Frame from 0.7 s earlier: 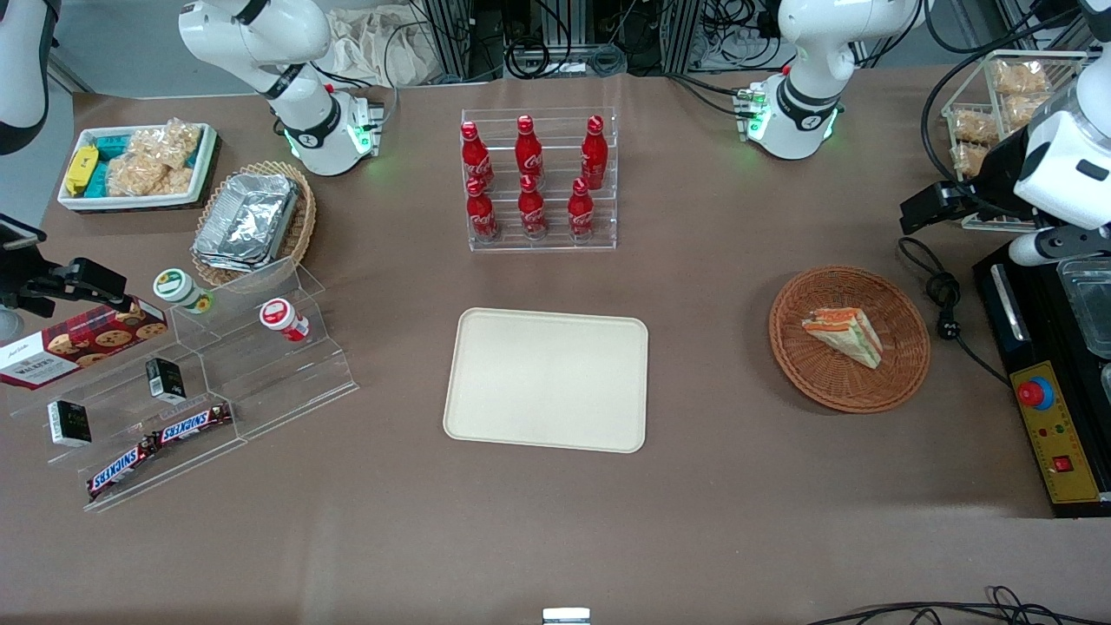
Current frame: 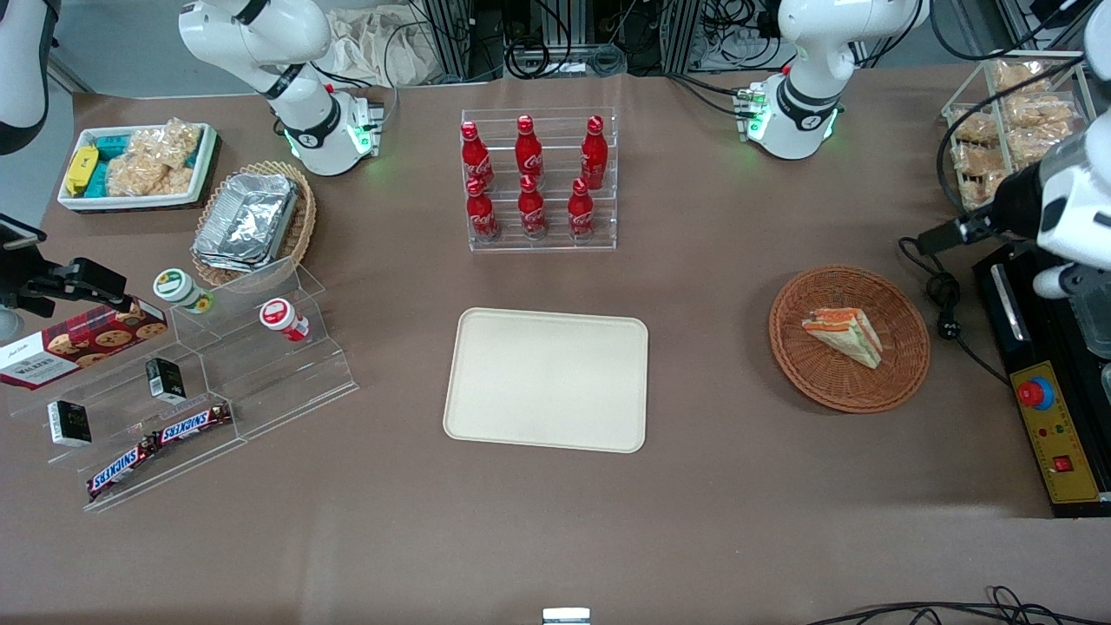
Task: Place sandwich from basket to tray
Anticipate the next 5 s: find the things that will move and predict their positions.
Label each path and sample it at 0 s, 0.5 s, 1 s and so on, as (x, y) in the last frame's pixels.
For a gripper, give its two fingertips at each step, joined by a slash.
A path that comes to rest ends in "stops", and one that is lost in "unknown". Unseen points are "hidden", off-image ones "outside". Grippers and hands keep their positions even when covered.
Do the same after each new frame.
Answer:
triangular sandwich: (845, 335) (845, 335) (845, 335) (846, 334) (851, 326) (856, 318) (814, 317) (686, 331) (636, 365) (620, 381) (613, 377)
right gripper: (918, 234)/(924, 250) (894, 270)/(895, 285) (870, 306)/(866, 320) (852, 333)/(843, 347) (857, 322)/(848, 337) (863, 311)/(853, 326) (821, 309)/(808, 322) (693, 324)/(674, 328) (644, 358)/(625, 358) (629, 374)/(610, 373) (625, 368)/(601, 365)

